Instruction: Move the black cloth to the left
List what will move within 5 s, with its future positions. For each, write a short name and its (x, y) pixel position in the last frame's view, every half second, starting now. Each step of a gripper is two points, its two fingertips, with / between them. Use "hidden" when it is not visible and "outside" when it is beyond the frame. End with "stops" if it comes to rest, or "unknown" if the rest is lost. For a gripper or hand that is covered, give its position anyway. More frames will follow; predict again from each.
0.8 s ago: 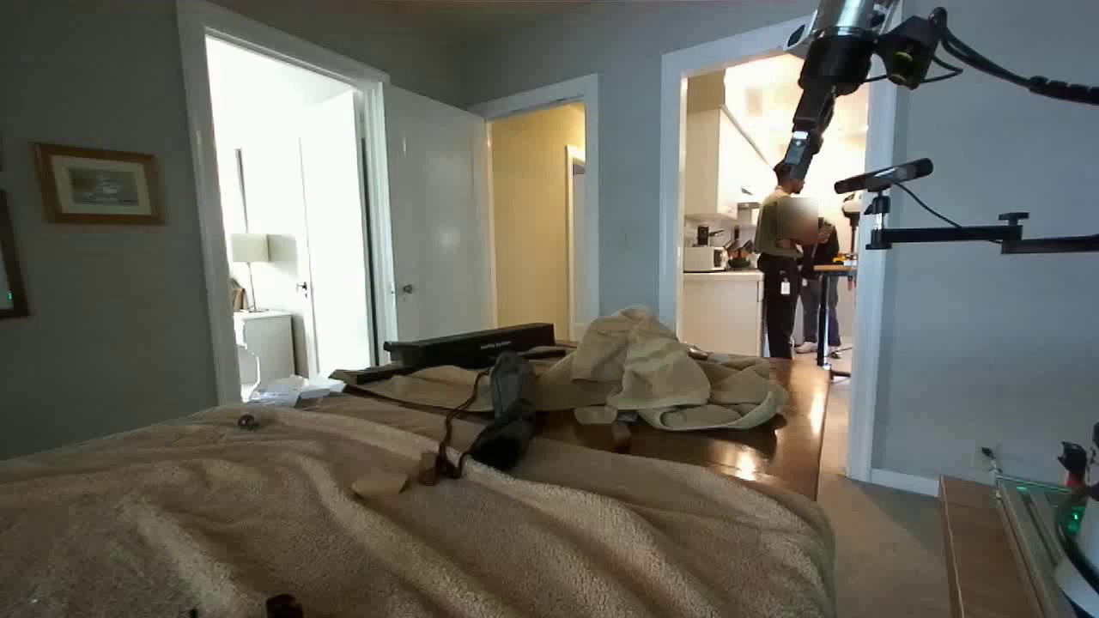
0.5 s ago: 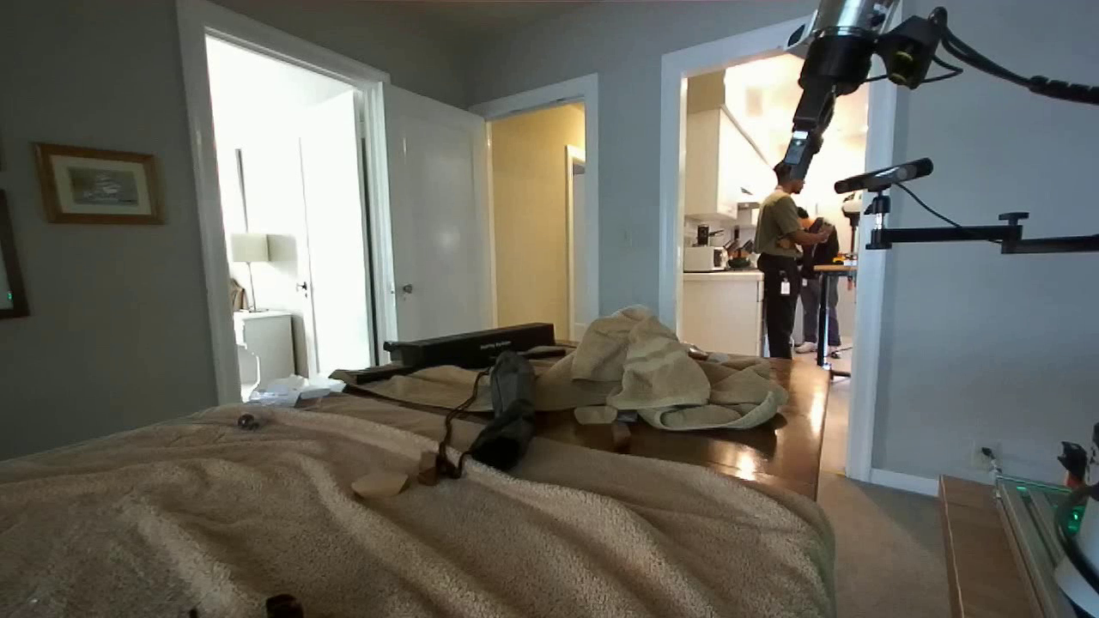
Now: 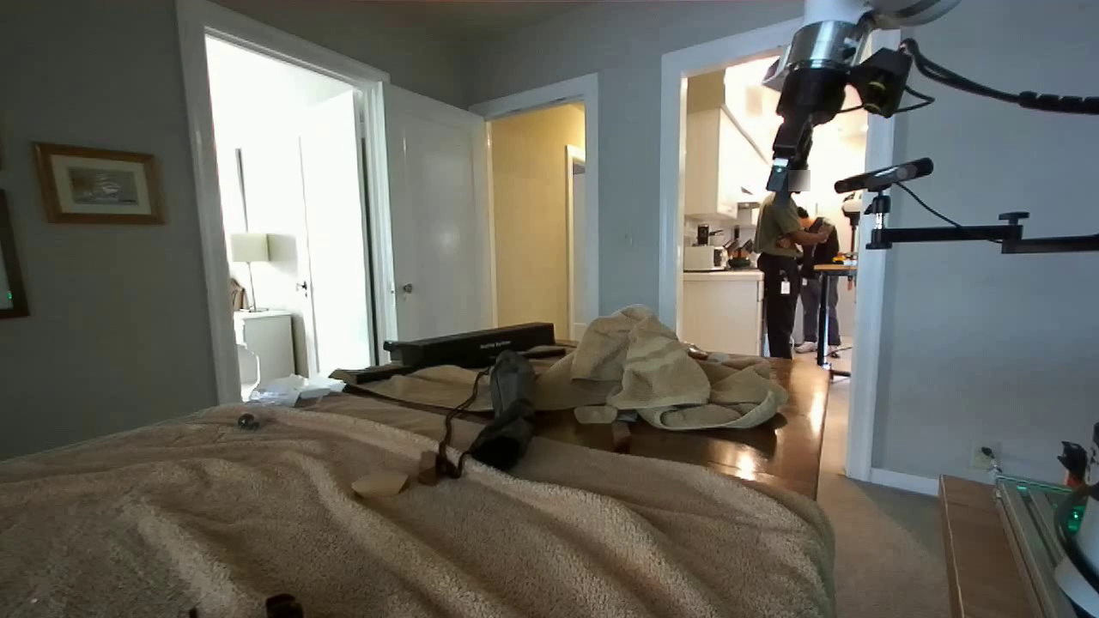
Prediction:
black cloth drawstring bag: (505, 414) (505, 414) (505, 414) (505, 414) (505, 414) (505, 414) (504, 414) (500, 415) (497, 416) (486, 390) (481, 348)
gripper: (781, 206)/(775, 194) (690, 253)/(674, 241) (646, 284)/(622, 278) (648, 283)/(624, 277) (622, 330)/(590, 318) (581, 364)/(546, 351) (551, 386)/(515, 374) (525, 404)/(499, 395) (500, 401)/(494, 399) (472, 357)/(472, 357) (457, 297)/(456, 297)

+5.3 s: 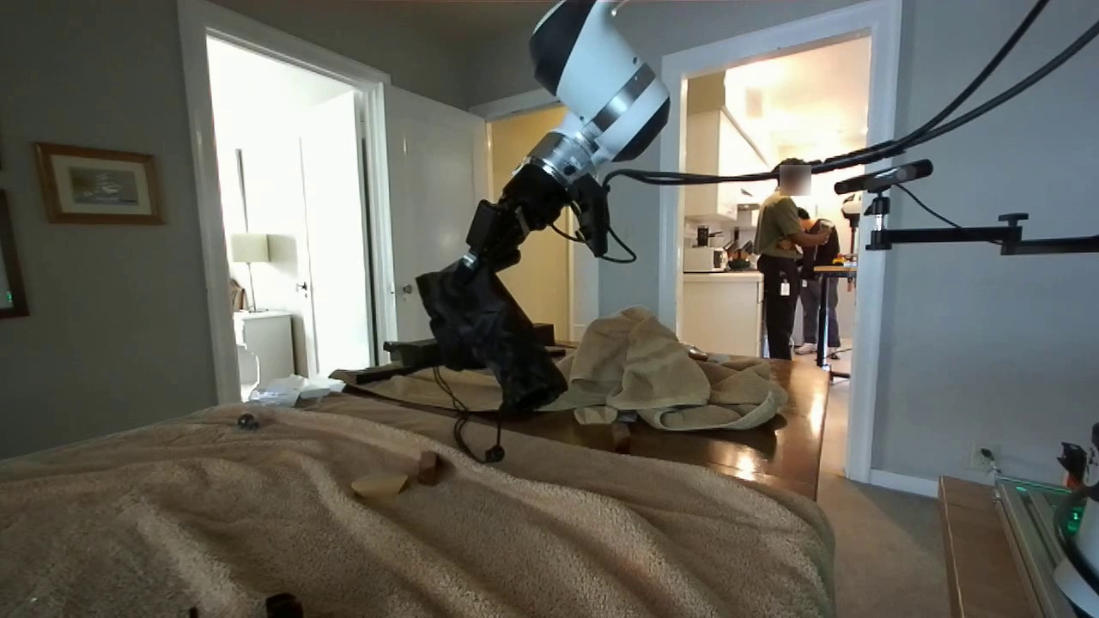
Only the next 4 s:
black cloth drawstring bag: (491, 335) (475, 351) (471, 413) (463, 494) (448, 534) stops
gripper: (460, 286)/(460, 286) (441, 301)/(440, 300) (426, 372)/(426, 372) (415, 485)/(415, 485) (423, 581)/(429, 589) (413, 502)/(428, 525) (481, 352)/(484, 345) (575, 319)/(569, 308) (621, 319)/(606, 317)

